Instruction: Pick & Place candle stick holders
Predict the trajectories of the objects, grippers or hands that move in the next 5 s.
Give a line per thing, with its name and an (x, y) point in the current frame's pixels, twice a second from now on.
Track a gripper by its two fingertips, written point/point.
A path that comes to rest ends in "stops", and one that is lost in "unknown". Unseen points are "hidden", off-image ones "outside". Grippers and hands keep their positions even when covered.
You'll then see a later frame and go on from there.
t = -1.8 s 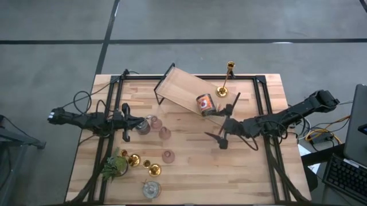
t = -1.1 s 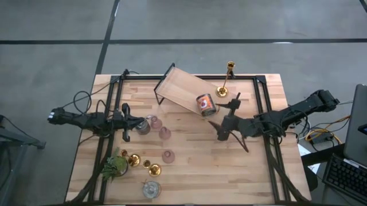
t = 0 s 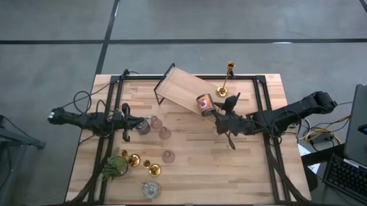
tin can with orange label: (206, 105) (203, 106) (201, 107) (198, 109) (188, 126) (177, 146) (173, 154) stops
pink glass candle holder: (168, 156) (168, 156) (168, 156) (168, 156) (168, 156) (168, 159) (167, 166) stops
robot's right gripper: (212, 111)/(214, 104) (212, 108)/(212, 105) (212, 106)/(212, 106) (213, 104)/(213, 104) (213, 105)/(213, 105) (210, 112)/(210, 112) (199, 134)/(199, 134) (184, 150)/(184, 150) (177, 158)/(179, 153) (173, 165)/(179, 149) (173, 160)/(178, 146)

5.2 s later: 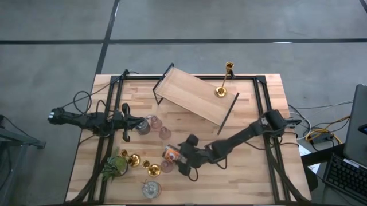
tin can with orange label: (173, 154) (173, 154) (173, 155) (173, 154) (174, 156) (179, 154) (190, 141) (196, 118) (200, 101) (211, 101) (222, 101)
robot's right gripper: (173, 160)/(178, 145) (171, 162)/(175, 147) (172, 163)/(175, 148) (172, 161)/(175, 148) (173, 163)/(174, 151) (181, 160)/(181, 147) (197, 144)/(192, 132) (205, 119)/(197, 110) (208, 104)/(202, 94) (223, 102)/(216, 92) (230, 102)/(220, 94)

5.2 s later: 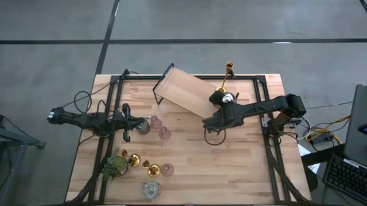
tin can with orange label: (226, 101) (226, 101) (224, 102) (225, 102) (225, 102) (224, 102) (224, 103) (223, 103) (221, 104) stops
robot's right gripper: (230, 102)/(220, 94) (230, 103)/(220, 95) (228, 103)/(218, 95) (228, 103)/(218, 95) (228, 104)/(218, 95) (229, 103)/(217, 96) (228, 102)/(216, 96) (228, 102)/(215, 97) (225, 102)/(213, 97) (226, 101)/(212, 98) (225, 102)/(212, 100)

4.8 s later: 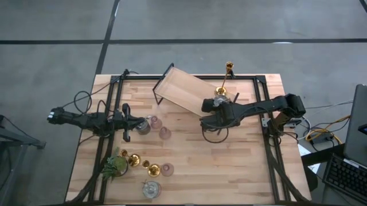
robot's right gripper: (225, 102)/(212, 100) (226, 101)/(211, 100) (226, 100)/(210, 99) (226, 89)/(210, 89) (223, 93)/(207, 96) (206, 119)/(202, 116) (189, 142)/(199, 127) (194, 174)/(194, 155) (188, 172)/(187, 153) (184, 162)/(187, 145) (183, 159)/(187, 142)

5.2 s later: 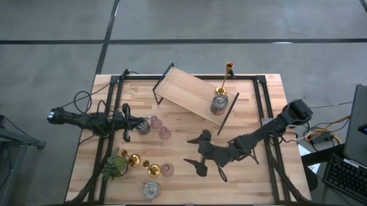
robot's right gripper: (184, 159)/(188, 143) (197, 150)/(197, 150) (213, 130)/(213, 130) (220, 110)/(220, 110) (220, 108)/(220, 108) (219, 108)/(219, 108) (224, 108)/(224, 108) (227, 105)/(227, 105) (222, 104)/(222, 104) (221, 106)/(221, 106) (217, 119)/(217, 119)

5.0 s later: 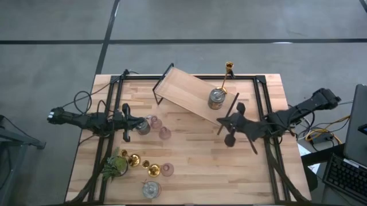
robot's right gripper: (217, 119)/(217, 119) (217, 127)/(217, 127) (212, 133)/(212, 133) (209, 140)/(209, 140) (207, 146)/(207, 146) (201, 153)/(201, 153) (200, 154)/(200, 154) (206, 147)/(206, 147) (222, 137)/(222, 137) (223, 143)/(223, 143) (224, 143)/(224, 143)

